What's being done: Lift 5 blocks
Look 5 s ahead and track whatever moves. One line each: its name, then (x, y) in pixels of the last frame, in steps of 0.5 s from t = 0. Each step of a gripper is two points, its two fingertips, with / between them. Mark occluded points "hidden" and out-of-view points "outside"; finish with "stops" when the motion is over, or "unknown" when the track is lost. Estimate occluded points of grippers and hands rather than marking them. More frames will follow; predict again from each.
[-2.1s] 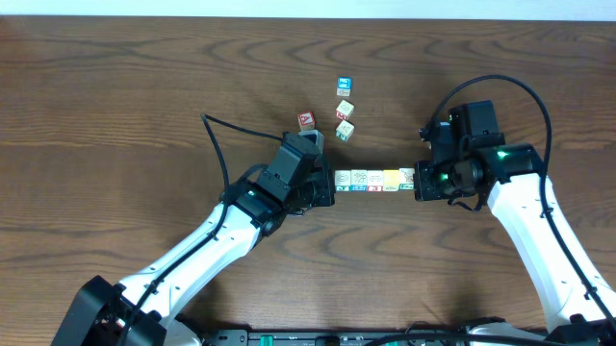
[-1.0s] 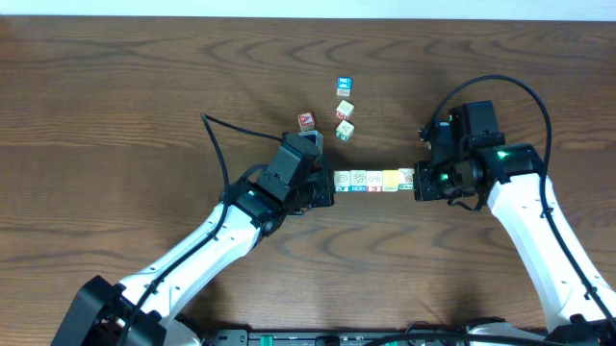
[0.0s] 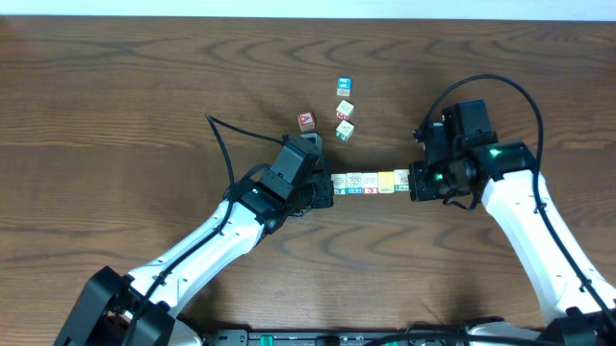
white block with round drawing: (339, 184) (339, 184) (339, 187) (340, 189) (340, 191) (340, 194) (340, 198) (340, 201) (340, 204) (339, 207) (340, 209)
white block with blue side: (354, 183) (354, 184) (355, 186) (355, 188) (355, 189) (355, 193) (354, 197) (354, 200) (353, 203) (352, 206) (353, 208)
white block with red 3: (370, 183) (370, 184) (371, 186) (371, 187) (371, 188) (370, 192) (370, 195) (369, 198) (368, 201) (367, 205) (367, 207)
yellow-topped block: (386, 183) (386, 183) (386, 185) (386, 186) (386, 187) (385, 190) (384, 193) (383, 196) (382, 200) (381, 204) (381, 207)
white block with green side: (401, 181) (401, 181) (401, 182) (401, 183) (400, 184) (399, 188) (398, 190) (398, 193) (396, 197) (395, 201) (395, 204)
robot's left gripper: (329, 185)/(330, 185) (329, 186)/(330, 186) (331, 192)/(332, 192) (331, 193)/(332, 192) (331, 193)/(332, 193) (329, 195)/(331, 195) (330, 198)/(332, 198) (331, 202)/(333, 202) (332, 205)/(333, 205) (329, 209)/(330, 209) (329, 209)/(330, 209)
robot's right gripper: (410, 185)/(410, 185) (410, 185)/(410, 185) (409, 185)/(409, 185) (409, 187)/(409, 187) (409, 187)/(409, 187) (407, 194)/(407, 194) (408, 195)/(408, 195) (408, 196)/(408, 196) (408, 202)/(408, 202) (403, 204)/(403, 204) (403, 207)/(403, 207)

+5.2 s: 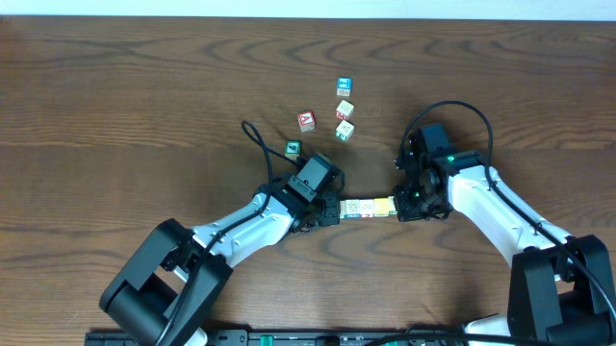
robot's left gripper: (329, 211)/(330, 211) (331, 213)/(332, 213) (329, 215)/(331, 215) (321, 215)/(332, 215) (313, 216)/(334, 216) (308, 217)/(331, 217) (281, 194)/(305, 194) (240, 144)/(275, 137) (235, 149)/(274, 142) (241, 89)/(283, 85) (153, 117)/(203, 115)
robot's right gripper: (403, 210)/(403, 210) (405, 215)/(405, 215) (406, 215)/(407, 215) (408, 214)/(417, 214) (413, 214)/(413, 214) (424, 204)/(424, 204) (428, 162)/(444, 164) (422, 138)/(467, 147) stops

